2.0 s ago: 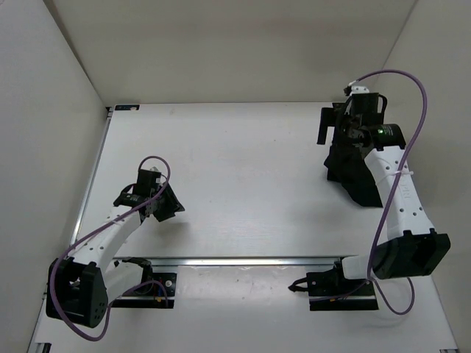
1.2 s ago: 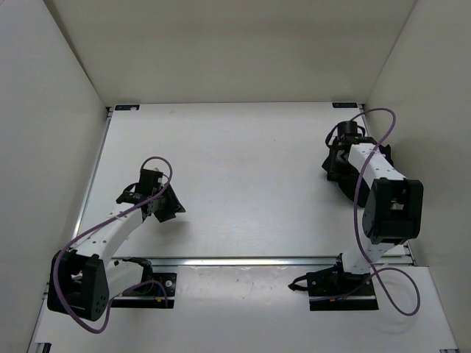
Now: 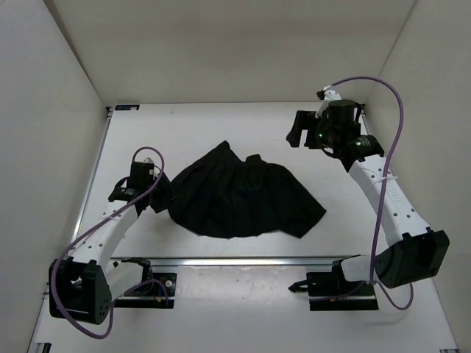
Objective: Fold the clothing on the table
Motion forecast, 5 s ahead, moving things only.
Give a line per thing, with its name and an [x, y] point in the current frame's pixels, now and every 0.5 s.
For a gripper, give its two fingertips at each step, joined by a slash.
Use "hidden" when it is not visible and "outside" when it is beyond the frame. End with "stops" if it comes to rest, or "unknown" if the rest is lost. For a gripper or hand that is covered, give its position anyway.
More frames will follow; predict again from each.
black pleated skirt: [243, 197] [241, 202] [241, 202] [243, 203] [244, 207] [241, 214] [241, 214] [239, 194] [235, 148] [235, 146] [232, 113]
robot's left gripper: [171, 204]/[182, 197] [190, 149]/[203, 142] [215, 150]/[232, 144] [224, 153]/[224, 153] [208, 159]/[208, 159] [204, 186]/[204, 186] [199, 184]/[200, 183] [195, 166]/[195, 166] [183, 128]/[184, 128] [191, 101]/[191, 101] [188, 111]/[188, 111]
robot's right gripper: [289, 137]/[309, 137] [280, 146]/[296, 147] [265, 170]/[283, 173] [268, 174]/[268, 174] [268, 168]/[283, 168] [258, 154]/[272, 152] [252, 158]/[261, 156] [264, 140]/[264, 140] [294, 126]/[294, 126] [282, 94]/[282, 94] [283, 101]/[283, 101]

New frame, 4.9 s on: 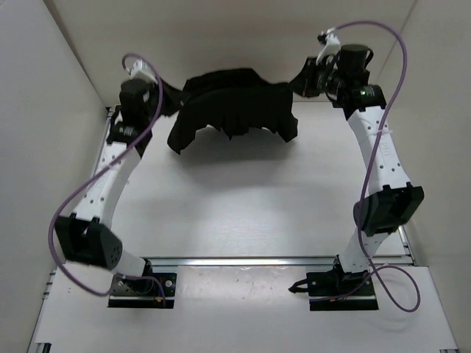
black pleated skirt: [233, 106] [228, 169] [228, 169] [228, 170] [228, 171] [231, 174] [234, 175] [236, 174] [240, 167] [245, 157] [235, 141]
robot's left gripper: [187, 94]/[187, 94] [176, 207]/[190, 195] [201, 207]/[217, 199] [206, 214]/[216, 210] [211, 212]/[211, 212] [188, 219]/[200, 211] [204, 215]/[216, 209] [207, 220]/[217, 216] [211, 214]/[211, 214] [193, 144]/[193, 144] [188, 136]/[188, 136]
robot's right gripper: [286, 86]/[286, 86] [289, 196]/[306, 198] [283, 196]/[293, 199] [277, 199]/[287, 202] [276, 205]/[276, 205] [286, 208]/[286, 208] [284, 212]/[284, 212] [283, 212]/[283, 212] [290, 205]/[290, 205] [300, 135]/[300, 135] [302, 128]/[302, 128]

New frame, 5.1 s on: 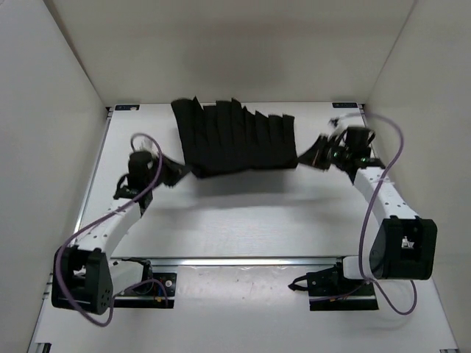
black pleated skirt: [233, 138] [243, 190] [246, 195] [242, 191] [243, 190] [249, 188] [260, 179] [245, 178] [240, 181] [240, 181] [243, 178]
robot's left gripper: [191, 168]/[191, 168] [192, 222]/[192, 222] [190, 200]/[190, 200] [192, 183]/[200, 171] [175, 199]/[185, 189] [192, 203]/[192, 203] [222, 201]/[222, 201] [222, 199]/[222, 199] [213, 200]/[213, 200] [214, 200]/[215, 199] [211, 205]/[220, 198]
robot's right gripper: [296, 160]/[296, 160] [297, 227]/[297, 227] [306, 205]/[306, 205] [302, 173]/[316, 185] [295, 211]/[307, 225] [299, 213]/[299, 213] [307, 169]/[307, 169] [227, 172]/[227, 172] [216, 187]/[216, 187] [217, 196]/[217, 196] [212, 186]/[228, 183]

